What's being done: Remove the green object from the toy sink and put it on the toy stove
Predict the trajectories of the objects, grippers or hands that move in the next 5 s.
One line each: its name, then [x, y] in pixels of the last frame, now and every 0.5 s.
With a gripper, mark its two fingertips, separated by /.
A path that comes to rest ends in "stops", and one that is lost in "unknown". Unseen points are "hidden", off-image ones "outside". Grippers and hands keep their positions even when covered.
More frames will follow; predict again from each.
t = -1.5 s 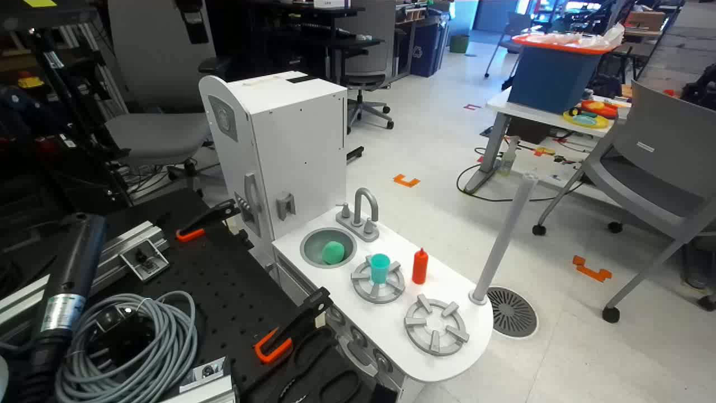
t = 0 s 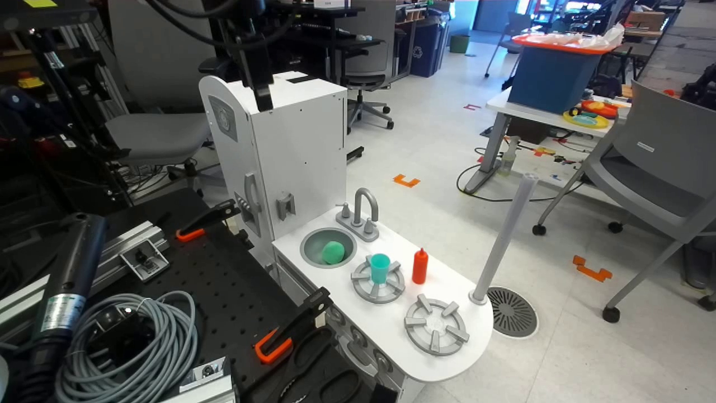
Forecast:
green ball-shaped toy: [332, 253] [332, 253] [332, 253] [332, 253] [332, 253] [333, 254] [333, 254] [328, 248] [318, 239] [326, 237] [354, 242]
gripper: [265, 109]/[251, 88] [325, 164]/[305, 143] [346, 199]/[326, 180] [340, 230]/[322, 212] [336, 249]/[320, 231] [336, 258]/[322, 240] [337, 257]/[330, 247] [331, 253]/[329, 250] [317, 239]/[316, 237] [315, 226]/[314, 223] [350, 222]/[349, 219]

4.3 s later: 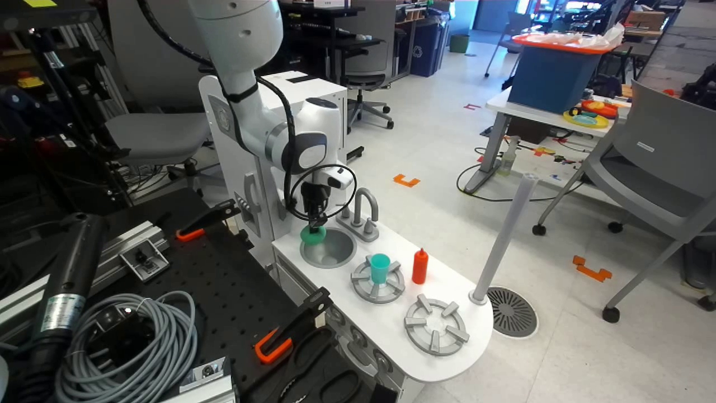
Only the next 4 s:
green ball-shaped toy: [313, 234] [341, 239] [369, 245] [392, 255] [405, 275] [418, 296] [427, 309] [432, 311] [436, 314]
gripper: [313, 232]/[312, 229] [330, 222]/[330, 219] [369, 228]/[369, 224] [399, 257]/[399, 253] [411, 286]/[411, 283] [421, 306]/[422, 302] [431, 310]/[432, 304] [442, 318]/[444, 296] [406, 282]/[403, 256]

